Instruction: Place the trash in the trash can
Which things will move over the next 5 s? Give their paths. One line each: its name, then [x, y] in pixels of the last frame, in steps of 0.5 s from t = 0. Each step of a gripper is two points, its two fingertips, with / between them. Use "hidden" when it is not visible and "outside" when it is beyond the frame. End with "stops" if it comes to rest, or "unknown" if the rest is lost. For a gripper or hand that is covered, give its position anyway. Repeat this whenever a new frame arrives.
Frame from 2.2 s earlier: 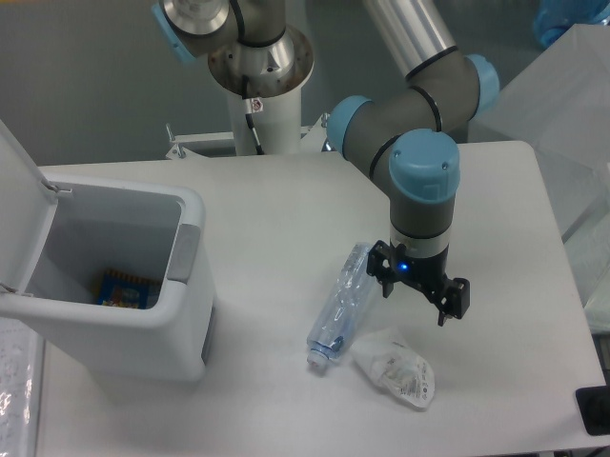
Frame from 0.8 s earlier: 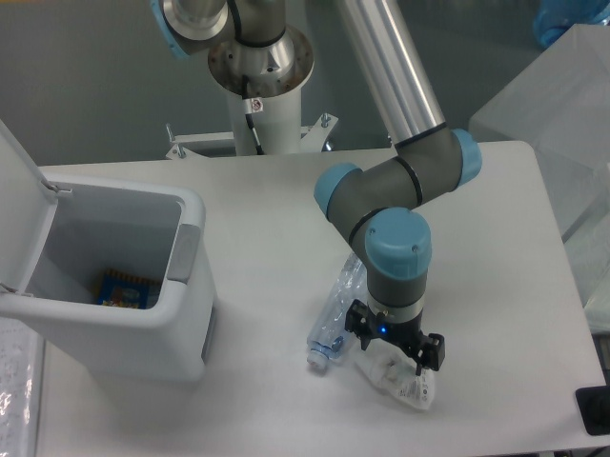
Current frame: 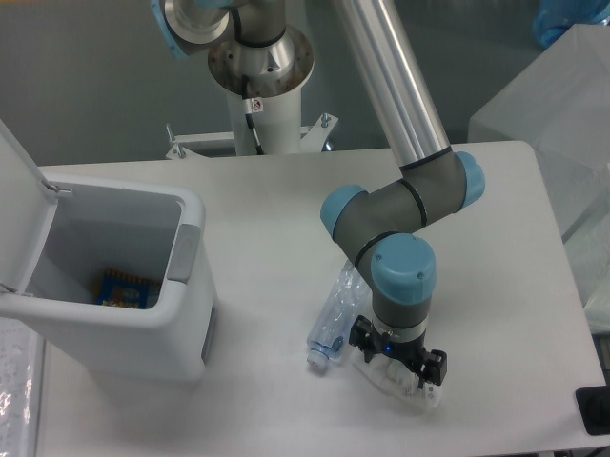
crumpled white plastic wrapper: [398, 376] [405, 383] [406, 385] [392, 391] [389, 401] [334, 383] [224, 297] [149, 255] [132, 278] [120, 295] [121, 297]
gripper: [422, 383]/[372, 359] [402, 369]/[401, 368] [405, 369]/[405, 369] [386, 386]/[386, 386] [387, 397]/[387, 397] [336, 396]/[336, 396] [237, 278]/[237, 278] [120, 216]/[120, 216] [124, 254]/[90, 241] [134, 270]/[65, 240] [280, 305]/[203, 285]

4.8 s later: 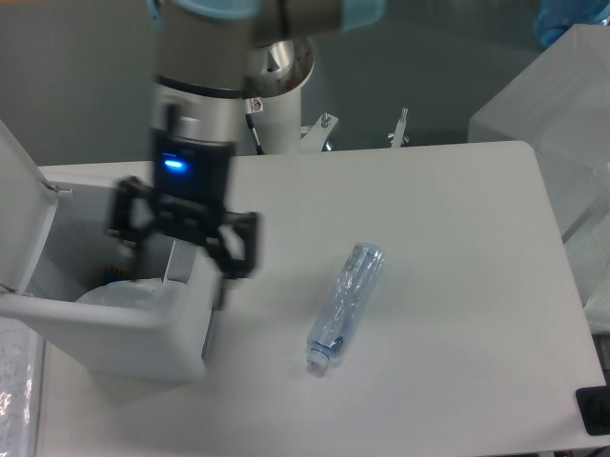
clear plastic bottle: [345, 306] [345, 306] [345, 306] [345, 306] [345, 306] [345, 306] [345, 306] [345, 305] [345, 305] [346, 306] [333, 345]
gripper: [206, 307]/[131, 282] [357, 342]/[284, 323] [395, 363]/[331, 348] [410, 364]/[351, 350] [366, 369]/[314, 352] [348, 370]/[302, 351] [331, 367]/[299, 353] [328, 363]/[305, 353] [321, 359]/[315, 356] [329, 367]/[324, 364] [320, 404]/[312, 401]

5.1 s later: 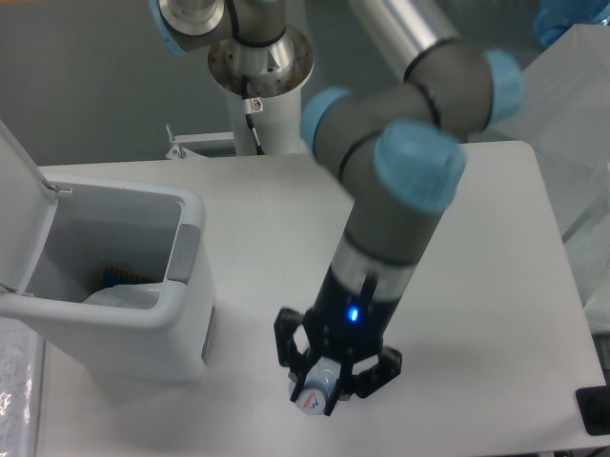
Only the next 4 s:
clear plastic bottle: [332, 350] [280, 344] [190, 296] [115, 251] [77, 220] [75, 252] [75, 291] stops
gripper: [315, 405]/[308, 402] [279, 366]/[271, 362] [179, 286]/[172, 280] [80, 224]/[74, 217] [39, 190]/[33, 183] [61, 217]/[29, 174] [115, 243]/[63, 176] [297, 290]/[230, 234] [432, 340]/[359, 303]

